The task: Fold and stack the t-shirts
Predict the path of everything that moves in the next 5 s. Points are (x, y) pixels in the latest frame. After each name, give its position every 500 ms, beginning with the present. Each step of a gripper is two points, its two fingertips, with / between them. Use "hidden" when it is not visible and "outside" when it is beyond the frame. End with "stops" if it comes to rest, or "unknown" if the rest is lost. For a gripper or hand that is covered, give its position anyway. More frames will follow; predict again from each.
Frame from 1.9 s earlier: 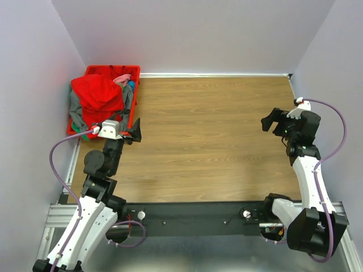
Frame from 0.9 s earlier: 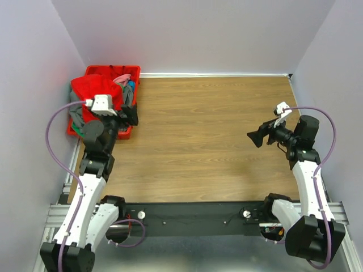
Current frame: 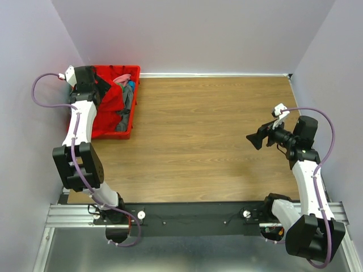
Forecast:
red t-shirt: (103, 107) (103, 106) (102, 99) (105, 71) (159, 78) (200, 109) (196, 124) stops
robot's left gripper: (94, 101)/(105, 87) (97, 99)/(98, 99) (84, 70)/(84, 70) outside outside (190, 45)/(190, 45) (158, 98)/(176, 102) (145, 118)/(163, 127) (148, 116)/(166, 127) (159, 118)/(174, 133) (176, 129)/(186, 142)
robot's right gripper: (247, 135)/(262, 126) (248, 135)/(262, 126) (248, 136)/(262, 126) (248, 136)/(262, 127) (248, 136)/(262, 127) (248, 136)/(263, 127) (245, 140)/(258, 130) (228, 157)/(233, 145) (216, 167)/(220, 156) (218, 159)/(221, 155) (224, 149)/(224, 149)

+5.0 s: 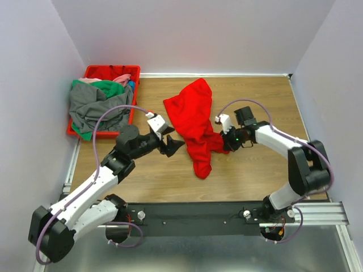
red t-shirt: (196, 123) (200, 122) (200, 121) (209, 118) (257, 111) (251, 129) (228, 150) (221, 150) stops
robot's left gripper: (176, 129)/(186, 142) (205, 170)/(215, 180) (209, 171)/(215, 176) (217, 158)/(217, 158) (265, 74)/(265, 74) (256, 95)/(256, 95) (165, 143)/(174, 141) (159, 122)/(173, 123) (146, 103)/(165, 110) (124, 119)/(145, 124) (125, 118)/(147, 122)
robot's right gripper: (224, 149)/(224, 149) (238, 140)/(238, 140) (240, 140)/(240, 140) (248, 119)/(248, 119) (312, 51)/(312, 51) (312, 40)/(312, 40) (197, 103)/(205, 94) (223, 119)/(237, 108) (218, 147)/(226, 138) (209, 144)/(214, 138) (213, 136)/(213, 135)

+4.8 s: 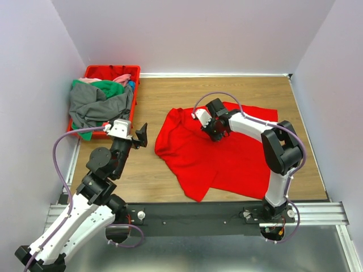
red t-shirt: (221, 150) (219, 147) (218, 145) (218, 144) (218, 144) (217, 145) (216, 148) (210, 160) stops
robot's left gripper: (125, 118)/(146, 123) (126, 118)/(147, 122) (127, 118)/(148, 122) (161, 124)/(174, 135) (199, 175)/(208, 181) (196, 181)/(207, 187) (198, 191)/(198, 191) (186, 201)/(194, 205) (169, 133)/(182, 134) (164, 100)/(173, 99) (162, 98)/(171, 98)
robot's right gripper: (212, 140)/(213, 139) (204, 107)/(204, 107) (200, 90)/(214, 80) (229, 162)/(235, 148) (243, 165)/(254, 154) (247, 160)/(260, 151) (250, 159)/(263, 151) (255, 159)/(269, 152) (251, 141)/(265, 136) (251, 136)/(264, 134) (249, 135)/(261, 133)

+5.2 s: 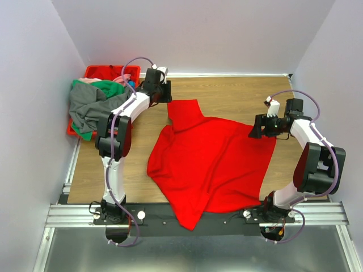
robot's left gripper: (162, 99)/(171, 99) (164, 102)/(172, 102) (164, 102)/(171, 102) (167, 102)/(169, 102) (167, 100)/(167, 100) (165, 90)/(165, 90) stops
robot's right gripper: (249, 135)/(261, 133) (249, 135)/(260, 134) (249, 135)/(260, 134) (249, 135)/(260, 134) (252, 135)/(264, 134) (257, 138)/(269, 139) (264, 132)/(276, 134) (269, 132)/(280, 133) (272, 131)/(274, 131) (273, 131)/(273, 131) (275, 128)/(275, 128)

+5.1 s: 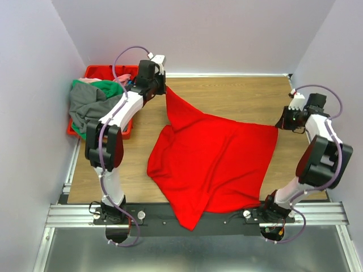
red t-shirt: (208, 159) (216, 134) (215, 96) (215, 116) (221, 133) (216, 142) (213, 130) (213, 133) (212, 133) (213, 135) (213, 138)
robot's left gripper: (165, 87)/(165, 87) (158, 62)/(158, 62) (108, 21)/(108, 21) (46, 21)/(46, 21) (133, 35)/(133, 35) (163, 68)/(163, 68) (165, 56)/(165, 56) (167, 68)/(167, 68) (163, 73)/(163, 73) (161, 83)/(161, 83) (161, 91)/(161, 91)
robot's right gripper: (277, 125)/(277, 125) (300, 84)/(300, 84) (340, 42)/(340, 42) outside (316, 64)/(316, 64) (276, 97)/(276, 97) (273, 88)/(273, 88) (270, 87)/(270, 87) (270, 87)/(270, 87) (270, 88)/(270, 88) (270, 90)/(270, 90)

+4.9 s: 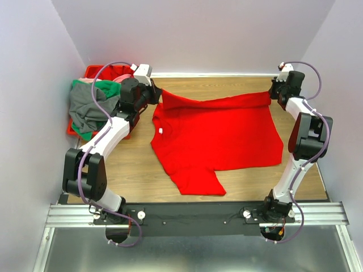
robot's left gripper: (161, 90)/(161, 90) (162, 96)/(162, 96) (163, 97)/(163, 97) (164, 98)/(164, 98) (165, 104)/(165, 104) (167, 110)/(167, 110) (168, 115)/(168, 115) (171, 119)/(171, 119) (171, 122)/(171, 122) (173, 127)/(173, 127) (168, 124)/(179, 128)
robot's right gripper: (270, 90)/(270, 90) (270, 91)/(270, 91) (271, 82)/(271, 82) (269, 86)/(269, 86) (267, 94)/(267, 94) (269, 99)/(269, 99) (269, 102)/(269, 102) (271, 108)/(271, 108) (269, 111)/(277, 110) (269, 105)/(283, 105) (254, 112)/(266, 109)

